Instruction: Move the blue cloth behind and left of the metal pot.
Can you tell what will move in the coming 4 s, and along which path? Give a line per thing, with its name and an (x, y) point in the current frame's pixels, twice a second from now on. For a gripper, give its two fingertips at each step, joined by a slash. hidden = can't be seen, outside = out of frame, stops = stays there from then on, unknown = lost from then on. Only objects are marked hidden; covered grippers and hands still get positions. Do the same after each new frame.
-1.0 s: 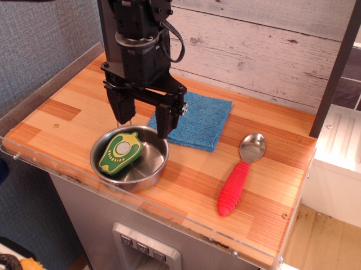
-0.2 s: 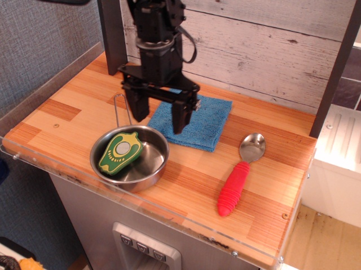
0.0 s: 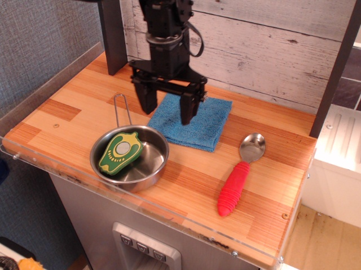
blue cloth: (191, 120) (191, 120) (191, 120) (189, 119) (187, 118) (153, 112) (129, 104) stops
black robot gripper: (150, 113)/(186, 124) (163, 113)/(198, 124) (173, 121)/(206, 133) (172, 119)/(203, 132) (170, 117)/(200, 130) (138, 112)/(165, 125) (113, 106)/(139, 119) (111, 96)/(135, 111) (98, 69)/(126, 79)

